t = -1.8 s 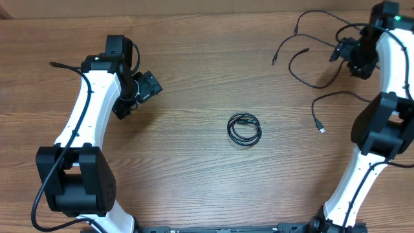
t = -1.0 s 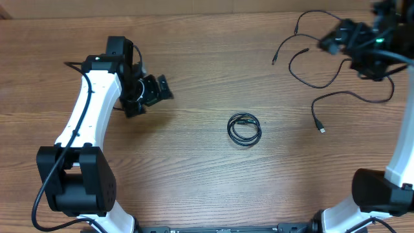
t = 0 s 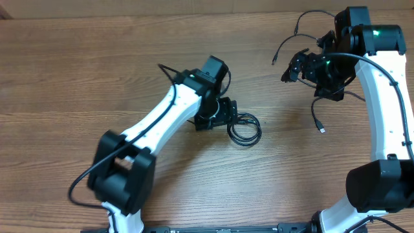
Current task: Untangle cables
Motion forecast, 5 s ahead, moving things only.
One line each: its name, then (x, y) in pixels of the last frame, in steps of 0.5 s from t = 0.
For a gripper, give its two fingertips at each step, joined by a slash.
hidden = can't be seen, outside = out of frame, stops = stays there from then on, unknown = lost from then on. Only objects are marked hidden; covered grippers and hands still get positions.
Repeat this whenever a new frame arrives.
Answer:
black cable with teal-tipped plug: (245, 129) (246, 130) (247, 131) (245, 125) (243, 120) (217, 123) (188, 121) stops
robot's left gripper: (214, 128)/(237, 124) (229, 137)/(241, 134) (234, 136)/(234, 136) (235, 118)/(235, 118) (236, 104)/(237, 103) (182, 77)/(182, 77) (141, 85)/(142, 85) (141, 85)/(142, 85) (142, 88)/(142, 88) stops
robot's right gripper: (284, 79)/(313, 93) (284, 79)/(313, 93) (283, 84)/(312, 98) (258, 115)/(286, 121) (255, 120)/(280, 126) (262, 125)/(288, 133) (248, 120)/(272, 128) (221, 128)/(242, 132) (212, 136)/(229, 140) (211, 144)/(225, 149) (211, 149)/(212, 149)

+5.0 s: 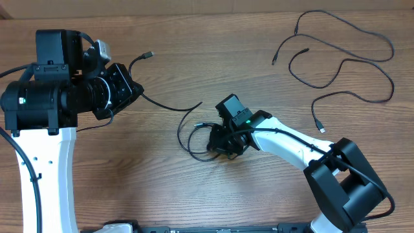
black cable with teal-tipped plug: (186, 122) (187, 109) (213, 79) (224, 86) (229, 91) (225, 96) (225, 103) (227, 110) (225, 109) (221, 103) (204, 97)
robot's left gripper: (142, 89)/(142, 89) (128, 97)/(128, 97) (117, 106)/(128, 98) (115, 113)/(148, 94) (128, 109)/(160, 97) (170, 94)/(201, 96) (184, 97)/(210, 108) (200, 110)/(200, 110) (208, 95)/(208, 95) (205, 84)/(205, 84) (190, 76)/(190, 76)
robot's right gripper: (211, 149)/(212, 149) (216, 124)/(216, 124) (253, 70)/(253, 70) (255, 69)/(255, 69) (263, 74)/(263, 74) (255, 80)/(255, 80) (255, 84)/(255, 84) (259, 81)/(260, 82) (254, 76)/(283, 84) (238, 83)/(274, 83) (230, 101)/(257, 82)

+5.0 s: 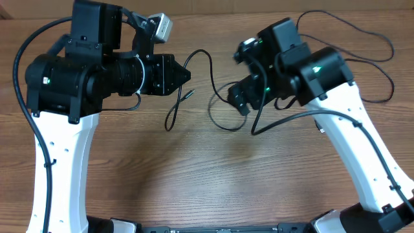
black cable with teal-tipped plug: (204, 97) (202, 97) (199, 97) (197, 96) (203, 87) (210, 85) (209, 83) (212, 79) (243, 66) (301, 74) (295, 84)
robot's left gripper: (190, 76)/(190, 76) (196, 78)/(197, 78) (195, 75)/(195, 75) (185, 69)/(185, 69) (191, 51)/(191, 51) (195, 47)/(195, 47) (195, 46)/(195, 46) (191, 44)/(191, 43) (164, 78)/(189, 56) (136, 87)/(168, 66) (130, 95)/(164, 75)
robot's right gripper: (230, 101)/(257, 82) (212, 113)/(230, 91) (218, 90)/(237, 73) (218, 88)/(234, 71) (211, 94)/(220, 73) (210, 86)/(216, 72) (213, 78)/(215, 75) (215, 74)/(215, 74) (271, 36)/(271, 36) (293, 57)/(293, 57) (308, 49)/(308, 49)

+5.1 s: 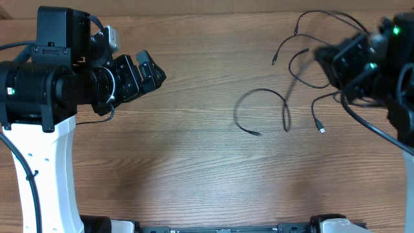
black cable with teal-tipped plug: (294, 85) (328, 130) (307, 130) (278, 126) (268, 123) (267, 123) (266, 120) (266, 121) (265, 122) (271, 128) (281, 137)
robot's left gripper: (130, 95)/(164, 75) (128, 95)/(162, 75) (130, 93)/(164, 77) (188, 97)/(222, 108) (252, 95)/(277, 110) (275, 102)/(277, 104) (270, 98)/(270, 99) (273, 97)/(273, 97) (273, 98)/(274, 99) (245, 88)/(279, 98) (202, 78)/(235, 76)
robot's right gripper: (318, 54)/(318, 54) (373, 95)/(373, 95) (338, 94)/(338, 94) (303, 79)/(303, 79) (293, 81)/(293, 81) (293, 80)/(293, 80) (295, 68)/(307, 90) (279, 73)/(293, 93) (276, 77)/(279, 80) (280, 77)/(280, 77) (288, 101)/(288, 101)

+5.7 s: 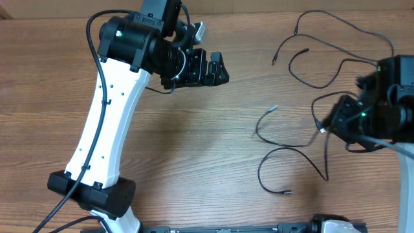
black cable with teal-tipped plug: (296, 150) (313, 151) (323, 145) (328, 146) (332, 147) (335, 148) (335, 148) (337, 146) (341, 143) stops
robot's left gripper: (195, 83)/(228, 79) (195, 82)/(228, 78) (195, 82)/(228, 78) (195, 83)/(227, 79) (194, 83)/(227, 79) (194, 83)/(227, 79) (194, 83)/(227, 80) (193, 83)/(226, 80) (193, 83)/(226, 81) (193, 81)/(226, 79) (211, 92)/(239, 93)
robot's right gripper: (325, 124)/(325, 124) (377, 131)/(377, 131) (398, 131)/(399, 132) (403, 133)/(409, 144) (384, 117)/(396, 146) (375, 134)/(389, 164) (396, 150)/(405, 179) (391, 165)/(396, 181) (406, 156)/(409, 161) (413, 132)/outside (367, 106)/(380, 137)

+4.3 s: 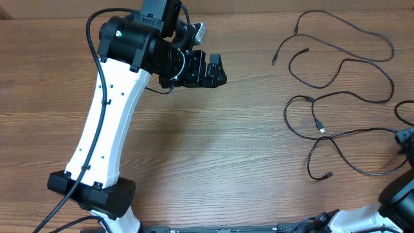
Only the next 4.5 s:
robot's left gripper: (193, 82)/(226, 80) (195, 82)/(227, 81) (249, 114)/(272, 120) (293, 140)/(307, 146) (305, 150)/(316, 154) (305, 158)/(305, 159) (302, 167)/(302, 167) (280, 170)/(312, 176) (255, 147)/(281, 150) (254, 148)/(282, 154)
robot's right gripper: (407, 146)/outside (390, 116)/(400, 150) (366, 97)/(379, 127) (368, 96)/(381, 126) (368, 97)/(382, 127) (370, 103)/(385, 133) (368, 110)/(382, 140) (373, 113)/(388, 144) (392, 131)/(398, 143) (410, 157)/(410, 157)

